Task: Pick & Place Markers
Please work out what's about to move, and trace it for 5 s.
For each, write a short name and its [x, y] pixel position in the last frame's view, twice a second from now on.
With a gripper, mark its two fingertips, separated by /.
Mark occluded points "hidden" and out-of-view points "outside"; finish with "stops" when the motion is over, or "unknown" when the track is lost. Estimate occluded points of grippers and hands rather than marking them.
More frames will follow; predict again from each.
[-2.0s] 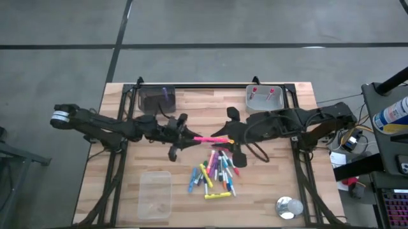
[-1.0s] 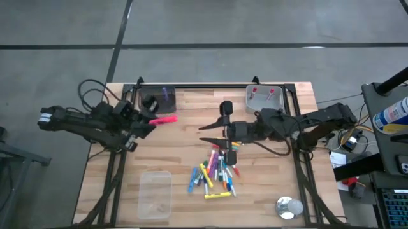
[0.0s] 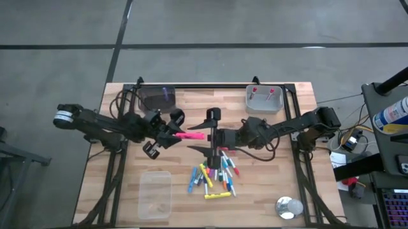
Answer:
pink highlighter: [189, 135] [192, 137] [193, 135] [194, 132] [193, 132] [191, 133] [191, 130] [200, 126] [210, 132] [214, 141] [216, 146]
robot's left gripper: [185, 134]/[182, 138] [186, 135]/[184, 139] [187, 135]/[184, 138] [187, 132]/[185, 135] [187, 132]/[185, 135] [192, 132]/[188, 138] [200, 139]/[197, 147] [197, 137]/[195, 144] [186, 125]/[186, 133] [191, 127]/[190, 135] [198, 133]/[197, 142]
robot's right gripper: [188, 145]/[188, 129] [189, 146]/[189, 131] [188, 139]/[188, 128] [187, 137]/[187, 128] [186, 134]/[186, 130] [185, 135]/[185, 131] [187, 134]/[187, 130] [202, 128]/[202, 125] [214, 141]/[214, 138] [216, 147]/[216, 144] [220, 156]/[220, 153]

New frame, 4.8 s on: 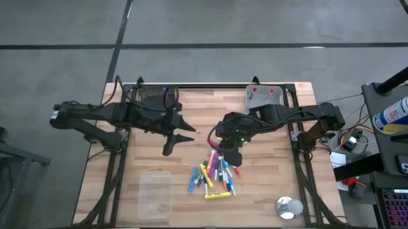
pink highlighter: [215, 146] [216, 147] [216, 149] [215, 152] [215, 153] [215, 154] [214, 155] [213, 155] [211, 154] [207, 152] [193, 139]
robot's left gripper: [196, 130]/[195, 139] [202, 138]/[201, 146] [208, 142]/[206, 150] [211, 146]/[209, 154] [211, 147]/[209, 153] [211, 149]/[210, 152] [210, 150]/[209, 154] [210, 151]/[208, 155] [208, 152]/[207, 155] [204, 149]/[203, 152] [192, 140]/[192, 144]

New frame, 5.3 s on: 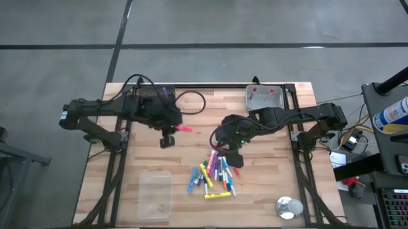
pink highlighter: [181, 128] [163, 109] [153, 98] [153, 94] [152, 91] [150, 90] [149, 93] [149, 95] stops
robot's left gripper: [178, 125]/[178, 129] [159, 105]/[161, 108] [148, 94]/[151, 96] [153, 89]/[155, 91] [148, 84]/[150, 86] [147, 87]/[149, 88] [146, 91]/[148, 92] stops

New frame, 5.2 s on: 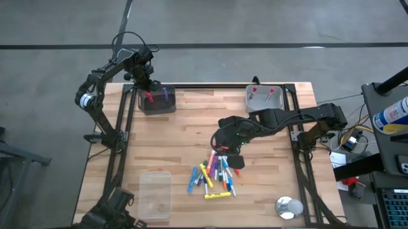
robot's left gripper: [146, 91]/[149, 92] [146, 91]/[149, 92] [146, 91]/[149, 92] [146, 93]/[148, 94] [145, 93]/[149, 95] [144, 91]/[149, 93] [143, 81]/[148, 83] [147, 82]/[152, 85] [164, 94]/[168, 98] [183, 115]/[184, 122] [194, 137]/[194, 144]
robot's right gripper: [216, 155]/[215, 150] [216, 155]/[215, 150] [216, 155]/[215, 150] [216, 155]/[215, 150] [216, 155]/[215, 150] [216, 155]/[215, 150] [216, 155]/[215, 150] [216, 155]/[215, 150] [216, 155]/[215, 150] [221, 158]/[220, 153] [223, 166]/[223, 162]

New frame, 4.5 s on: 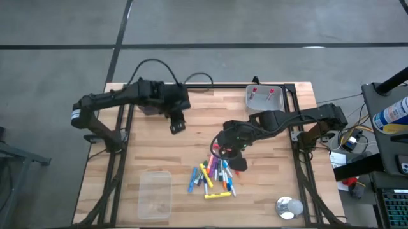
robot's left gripper: [183, 115]/[184, 122] [194, 137]/[194, 144] [195, 153]/[194, 160] [196, 161]/[195, 168] [197, 165]/[196, 171] [203, 176]/[201, 183] [207, 186]/[205, 194] [208, 185]/[208, 193] [210, 187]/[210, 195] [211, 188]/[211, 196] [210, 192]/[210, 199]
robot's right gripper: [221, 158]/[220, 153] [223, 166]/[223, 162] [223, 172]/[223, 167] [222, 181]/[221, 176] [222, 190]/[221, 185] [223, 193]/[222, 189] [225, 196]/[225, 192] [226, 197]/[226, 193] [228, 199]/[228, 196] stops

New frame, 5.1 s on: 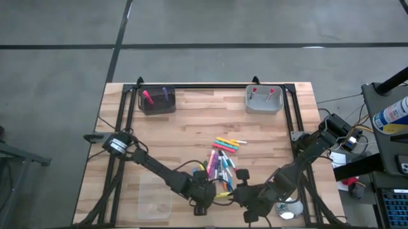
yellow highlighter: [217, 195] [217, 195] [215, 193] [214, 178] [213, 162] [207, 151] [196, 148] [186, 150] [189, 143] stops
robot's left gripper: [210, 191]/[210, 199] [208, 191]/[208, 198] [209, 192]/[209, 195] [209, 186]/[209, 189] [205, 163]/[205, 166] [201, 150]/[201, 153] [191, 151]/[191, 155] [185, 151]/[185, 155] [190, 146]/[189, 150] [191, 148]/[191, 151] [192, 144]/[191, 148]
robot's right gripper: [228, 199]/[228, 196] [228, 198]/[228, 195] [229, 198]/[228, 195] [231, 197]/[230, 194] [227, 191]/[227, 187] [217, 175]/[217, 172] [205, 161]/[204, 151] [203, 152]/[201, 140] [194, 150]/[192, 139] [191, 151]/[189, 141] [190, 148]/[188, 138]

